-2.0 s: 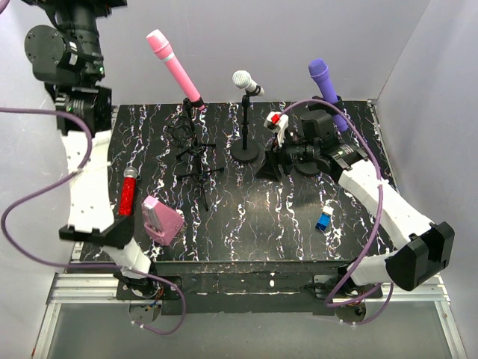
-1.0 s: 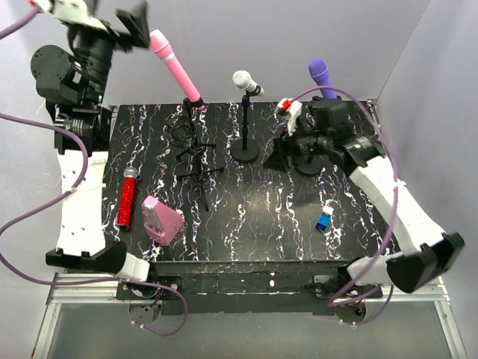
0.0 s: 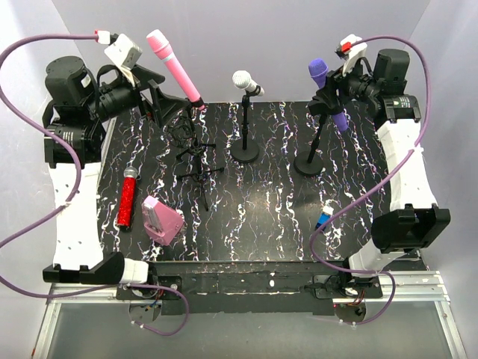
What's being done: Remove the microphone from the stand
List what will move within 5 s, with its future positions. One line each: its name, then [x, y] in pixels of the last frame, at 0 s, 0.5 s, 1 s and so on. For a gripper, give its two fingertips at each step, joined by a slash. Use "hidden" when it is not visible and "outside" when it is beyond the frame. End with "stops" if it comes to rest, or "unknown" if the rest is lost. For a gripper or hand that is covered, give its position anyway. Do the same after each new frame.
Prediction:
purple microphone: [327, 93] [323, 98] [279, 133] [285, 144] [286, 145] [286, 144] [288, 142] [288, 118] [294, 94] [287, 107] [291, 101]
black round-base microphone stand: [314, 142] [312, 144] [270, 183] [265, 188] [265, 188] [265, 188] [267, 187] [266, 186] [253, 185] [255, 180] [251, 182]
robot's left gripper: [164, 78]/[187, 100] [164, 71]/[187, 92] [182, 95]/[198, 119] [252, 135]/[256, 164] [268, 144]/[273, 172] [270, 145]/[275, 172] [275, 155]/[276, 161] [275, 152]/[276, 162] [270, 120]/[280, 147] [274, 94]/[288, 117] [284, 90]/[296, 109]
robot's right gripper: [317, 91]/[330, 82] [314, 100]/[321, 92] [271, 140]/[275, 129] [277, 149]/[281, 140] [278, 150]/[283, 140] [278, 149]/[283, 140] [278, 148]/[283, 139] [277, 117]/[284, 108] [280, 101]/[288, 92] [274, 114]/[281, 104] [279, 105]/[286, 95]

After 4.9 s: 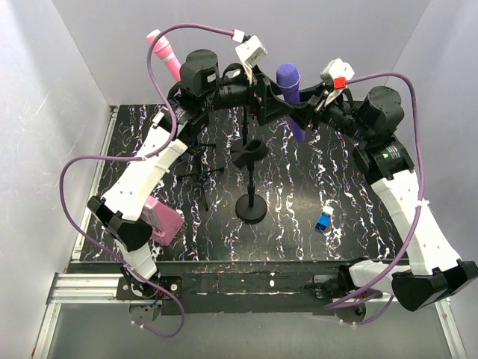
purple microphone: [292, 100] [283, 103] [279, 104] [274, 116] [270, 126] [272, 121] [271, 116] [266, 93] [184, 15] [75, 69] [57, 144]
robot's left gripper: [284, 91]/[295, 108] [287, 92]/[296, 110] [284, 92]/[290, 107] [283, 92]/[289, 104] [281, 83]/[289, 96] [269, 83]/[280, 98] [271, 87]/[280, 100] [272, 67]/[279, 79] outside/[204, 3] [81, 21]/[104, 31] [56, 133]/[74, 136]
robot's right gripper: [279, 104]/[287, 95] [271, 110]/[276, 100] [266, 111]/[271, 102] [265, 116]/[268, 108] [259, 129]/[261, 121] [260, 125]/[262, 117] [261, 119]/[263, 112] [258, 117]/[266, 103] [272, 115]/[283, 101] [270, 134]/[281, 123] [269, 141]/[279, 131]

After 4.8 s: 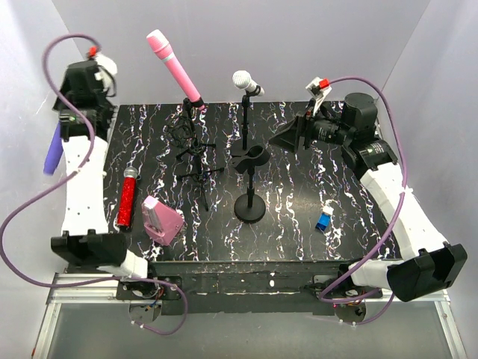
purple microphone: [57, 144] hidden hidden hidden hidden [125, 203] [129, 205] stops
red glitter microphone: [127, 197] [130, 197] [134, 196] [139, 196] [145, 195] [151, 195] stops
robot's left gripper: [59, 103]/[77, 110] [89, 168]/[104, 170] [104, 180]/[117, 180] [107, 185]/[120, 185] [108, 185]/[128, 184] [132, 190]/[150, 184] [129, 181]/[149, 174] [137, 112]/[161, 122] [213, 125]/[226, 142] [207, 124]/[221, 142] [194, 125]/[210, 144]
robot's right gripper: [269, 139]/[279, 128] [270, 144]/[280, 133] [275, 155]/[286, 143] [276, 154]/[288, 141] [276, 154]/[287, 141] [275, 156]/[286, 144] [277, 158]/[288, 146] [277, 181]/[287, 170] [272, 185]/[279, 175] [277, 174]/[286, 153] [263, 178]/[270, 161]

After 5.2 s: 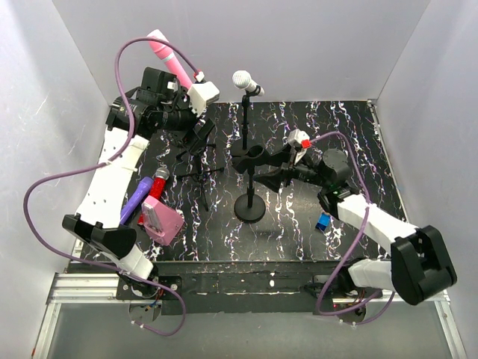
black round-base microphone stand: [250, 184] [248, 183] [260, 178] [268, 176] [269, 175] [269, 174] [269, 173] [267, 176] [271, 177] stops
robot's left gripper: [190, 124]/[206, 144] [191, 131]/[207, 149] [213, 160]/[227, 172] [237, 168]/[249, 179] [256, 179]/[268, 187] [270, 179]/[274, 182] [259, 175]/[271, 182] [271, 180]/[273, 181] [263, 177]/[276, 186] [269, 187]/[271, 188] [263, 177]/[275, 186]
robot's right gripper: [253, 176]/[259, 160] [241, 168]/[244, 160] [256, 150]/[261, 147] [267, 144]/[274, 143] [271, 141]/[278, 142] [274, 140]/[280, 141] [281, 144]/[288, 148] [276, 147]/[282, 150] [282, 150]/[288, 155] [280, 152]/[286, 156] [284, 151]/[291, 155]

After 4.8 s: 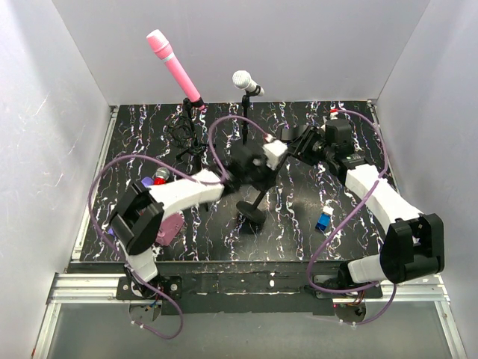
black round-base microphone stand: [271, 176] [271, 177] [271, 179] [269, 176] [267, 173] [266, 174] [264, 179] [266, 173] [270, 173] [272, 181] [274, 185]
robot's left gripper: [271, 180]/[274, 183] [257, 179]/[270, 189] [270, 185]/[271, 186] [259, 173]/[270, 184] [262, 182]/[268, 191] [263, 176]/[266, 179] [257, 182]/[267, 192] [265, 173]/[270, 176] [253, 165]/[268, 183] [245, 158]/[255, 182] [262, 142]/[270, 169]
robot's right gripper: [284, 150]/[291, 154] [282, 151]/[289, 155] [281, 151]/[288, 154] [281, 146]/[288, 150] [274, 147]/[279, 151] [282, 145]/[288, 150] [269, 153]/[275, 156] [278, 147]/[284, 151] [275, 144]/[282, 145] [268, 167]/[273, 160] [268, 170]/[273, 163]

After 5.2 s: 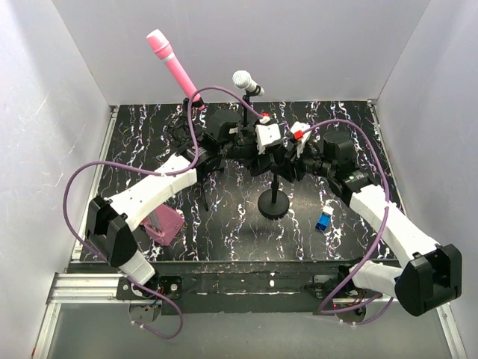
black round-base microphone stand: [275, 185] [280, 181] [281, 182] [282, 186] [281, 186] [284, 182] [297, 169] [338, 141] stops
robot's left gripper: [273, 146]/[278, 166] [282, 149]/[284, 160] [284, 155]/[285, 166] [282, 161]/[284, 178] [275, 141]/[283, 169] [253, 130]/[265, 159] [248, 119]/[261, 148] [246, 120]/[260, 149] [245, 127]/[258, 155] [231, 132]/[246, 159] [217, 136]/[235, 161]
robot's right gripper: [271, 170]/[276, 162] [286, 200]/[292, 188] [288, 197]/[295, 186] [289, 200]/[296, 190] [283, 197]/[291, 187] [278, 179]/[282, 175] [299, 160]/[300, 160] [340, 132]/[343, 132] [337, 138]/[352, 136] [323, 160]/[339, 158] [270, 139]/[280, 131]

